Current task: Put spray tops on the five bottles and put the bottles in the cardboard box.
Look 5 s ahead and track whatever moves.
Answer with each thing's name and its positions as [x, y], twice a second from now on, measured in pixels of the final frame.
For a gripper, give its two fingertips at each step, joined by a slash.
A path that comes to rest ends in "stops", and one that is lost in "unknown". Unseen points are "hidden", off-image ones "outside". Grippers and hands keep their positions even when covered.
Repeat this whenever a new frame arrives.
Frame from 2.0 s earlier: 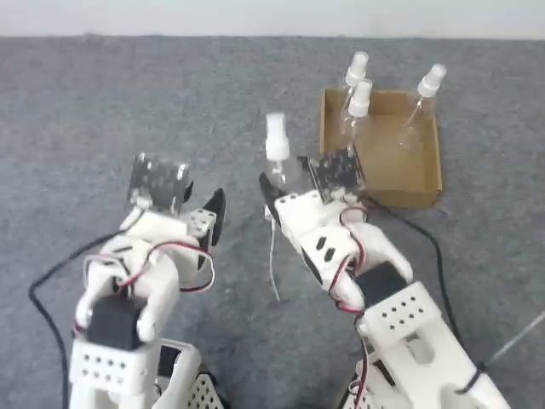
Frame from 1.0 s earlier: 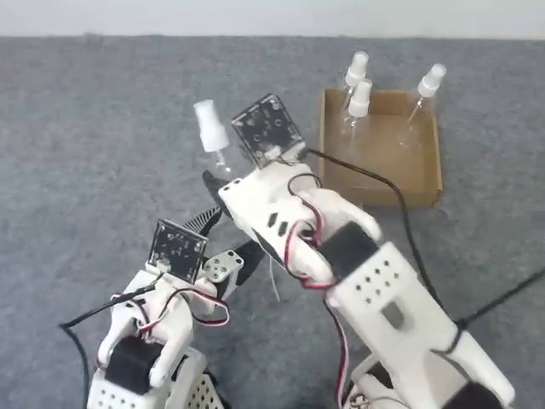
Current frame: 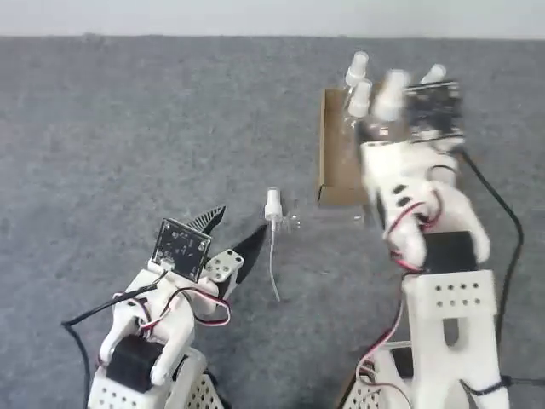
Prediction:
clear spray bottle with white top: [383, 125] [396, 128] [408, 130] [413, 139] [417, 138] [417, 138] [419, 138] [424, 140] stops
left gripper: [226, 206]/[267, 224] [225, 207]/[252, 218] [225, 207]/[237, 213] [225, 207]/[231, 210] [225, 207]/[231, 210] [224, 206]/[230, 209] [219, 201]/[225, 202] [215, 196]/[221, 198] stops
right gripper: [358, 122]/[404, 120] [374, 119]/[415, 122] [390, 117]/[426, 124] [396, 126]/[429, 132] [401, 123]/[434, 131] [401, 123]/[434, 131] [403, 123]/[438, 132] [410, 123]/[453, 134] [410, 123]/[463, 137] [411, 123]/[469, 139] [414, 113]/[475, 127]

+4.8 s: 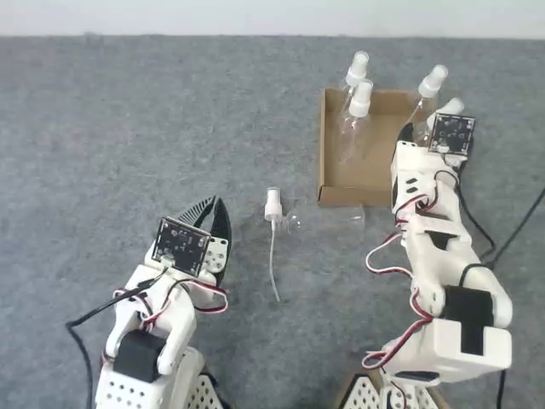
clear plastic bottle body: [325, 219] [325, 219] [325, 219] [325, 219] [325, 219] [323, 223] [321, 228] [328, 229] [391, 236] hidden hidden
left gripper: [215, 197]/[221, 198] [215, 197]/[221, 198] [215, 197]/[221, 198] [203, 196]/[209, 197] [192, 196]/[198, 197] [190, 196]/[196, 197] [190, 196]/[196, 197] [190, 196]/[196, 197] [200, 198]/[206, 199] [238, 205]/[258, 212] [262, 202]/[285, 209]
right gripper: [411, 123]/[471, 139] [418, 98]/[480, 110] [424, 73]/[490, 82] [364, 146]/[416, 136] [305, 219]/[343, 190] [295, 235]/[327, 207] [298, 236]/[325, 214] [310, 237]/[336, 220] [375, 243]/[404, 232] [463, 259]/[494, 255] [500, 266]/[531, 264]

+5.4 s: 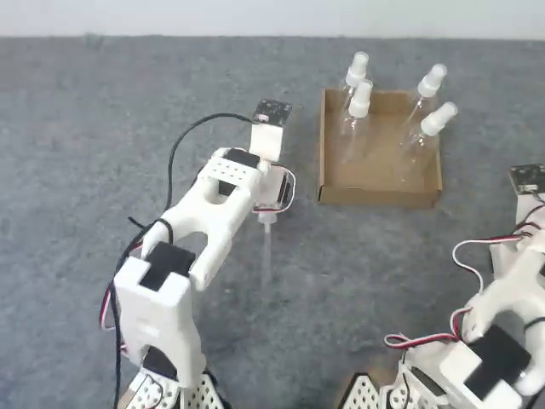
white spray top with dip tube: [267, 234] [255, 250] [240, 264] [224, 265] [217, 264] stops
left gripper: [262, 203]/[275, 204] [267, 209]/[279, 213] [254, 220]/[267, 226] [237, 221]/[250, 226] [229, 220]/[242, 224] stops
right gripper: [498, 268]/[530, 266] [496, 271]/[527, 269] [499, 273]/[529, 269] [493, 274]/[522, 267] [486, 264]/[515, 258] outside outside [526, 313]/[543, 305] [508, 294]/[537, 287] outside outside

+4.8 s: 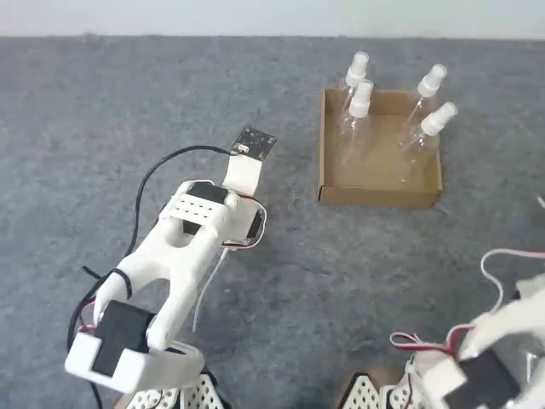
clear plastic bottle body: hidden hidden hidden hidden hidden [366, 257] [353, 254] [336, 239] hidden hidden hidden
white spray top with dip tube: [217, 265] [217, 265] [217, 265] [217, 264] [213, 263] [205, 259] [204, 257] [194, 268] [192, 280] stops
left gripper: [229, 221]/[242, 226] [229, 221]/[242, 226] [229, 221]/[242, 226] [229, 220]/[242, 225] [225, 218]/[237, 223] [216, 215]/[229, 219] [215, 215]/[228, 220] [201, 224]/[214, 229] [198, 236]/[211, 239] stops
right gripper: outside outside [528, 347]/[543, 348] [465, 302]/[491, 298] [401, 273]/[431, 263] [346, 270]/[375, 254] [335, 268]/[362, 250] [316, 258]/[342, 239] [295, 268]/[319, 246] [286, 257]/[310, 236] [283, 256]/[306, 235]

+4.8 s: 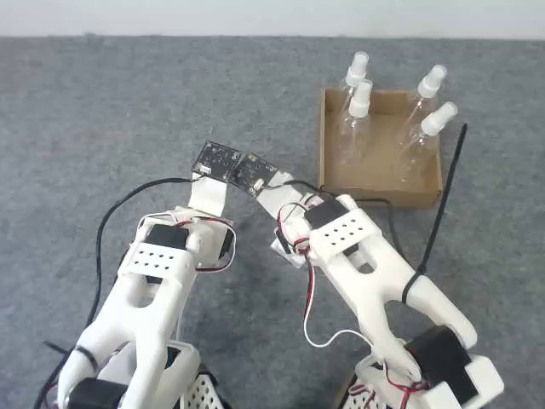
clear plastic bottle body: hidden hidden hidden hidden [268, 234] [247, 253] [236, 264] [236, 267] [237, 265] [245, 256] [252, 247]
white spray top with dip tube: [192, 280] [192, 280] [192, 280] [189, 275] [152, 220] [129, 176] [134, 165] [163, 170] [165, 169] [193, 183] [221, 197]
left gripper: [198, 236]/[211, 239] [198, 236]/[211, 239] [198, 236]/[211, 239] [195, 230]/[209, 233] [151, 167]/[168, 166] [105, 123]/[129, 117] [93, 113]/[119, 104] [129, 117]/[152, 109] [129, 115]/[152, 108] [164, 133]/[186, 129] [198, 150]/[220, 149]
right gripper: [282, 254]/[306, 233] [284, 259]/[307, 238] [289, 269]/[312, 249] [287, 267]/[310, 246] [261, 253]/[286, 229] [228, 269]/[254, 240] [209, 266]/[241, 239] [207, 263]/[241, 239] [208, 260]/[243, 236] [216, 249]/[251, 224] [224, 237]/[258, 212]

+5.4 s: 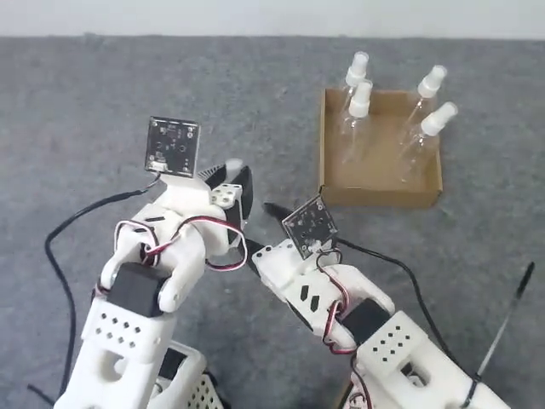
clear plastic bottle body: [258, 239] [258, 230] [258, 230] [258, 230] [258, 229] [271, 203] [278, 176] [256, 173] [268, 178] [279, 183] [289, 187]
white spray top with dip tube: [244, 209] [244, 199] [243, 197] [243, 197] [243, 194] [255, 167] [261, 140] [237, 141] [251, 145] [265, 148] [277, 152]
left gripper: [226, 164]/[247, 165] [216, 158]/[252, 160] [180, 120]/[218, 119] [184, 123]/[221, 124] [185, 142]/[221, 144] [200, 170]/[233, 173] [219, 194]/[252, 203] [230, 197]/[280, 223] stops
right gripper: [230, 228]/[265, 203] [231, 219]/[268, 195] [231, 218]/[268, 194] [231, 217]/[267, 195] [231, 217]/[267, 194] [242, 190]/[282, 170] [247, 163]/[290, 146] [225, 165]/[267, 146] [237, 167]/[280, 150] [248, 169]/[293, 153] [257, 171]/[303, 156]

